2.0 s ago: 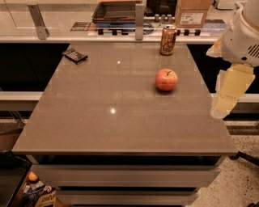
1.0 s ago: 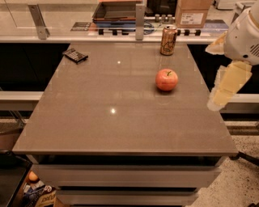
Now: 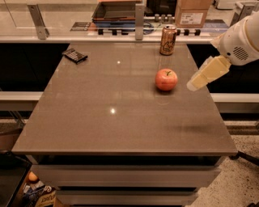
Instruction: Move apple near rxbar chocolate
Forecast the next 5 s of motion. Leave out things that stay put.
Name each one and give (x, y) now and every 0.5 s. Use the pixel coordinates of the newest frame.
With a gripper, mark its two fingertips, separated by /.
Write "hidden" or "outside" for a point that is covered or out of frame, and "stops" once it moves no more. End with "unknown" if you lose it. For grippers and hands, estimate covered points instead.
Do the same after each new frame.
robot gripper with yellow fingers: (190, 87)/(211, 42) (180, 83)/(204, 43) (171, 84)/(191, 48) (170, 85)/(189, 51) (168, 87)/(186, 55) (165, 89)/(183, 61) (161, 91)/(180, 66) (160, 91)/(179, 67) (159, 90)/(177, 67) (158, 88)/(171, 69) (157, 85)/(165, 71)

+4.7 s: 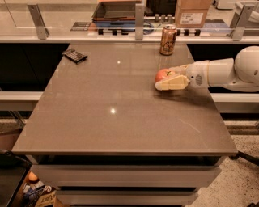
red apple: (166, 79) (166, 78) (166, 78) (164, 76) (161, 63) (157, 47) (147, 36) (135, 31) (125, 31) (115, 34) (108, 39)
robot gripper with yellow fingers: (157, 86)/(166, 71) (157, 84)/(164, 71) (156, 84)/(163, 71) (155, 82)/(162, 70) (151, 68)/(159, 57) (147, 52)/(155, 41) (137, 42)/(145, 31) (125, 37)/(133, 27) (115, 38)/(122, 28) (106, 40)/(112, 30) (98, 45)/(105, 34)

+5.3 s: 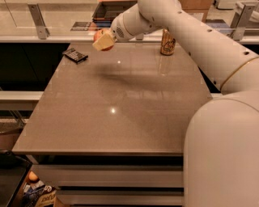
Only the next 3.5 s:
red apple: (104, 40) (97, 45) (93, 50) (91, 53) (88, 56) stops
robot gripper with yellow fingers: (94, 46)/(101, 36) (88, 52)/(94, 41) (85, 57)/(91, 46) (82, 59)/(88, 49) (79, 62)/(85, 51) stops

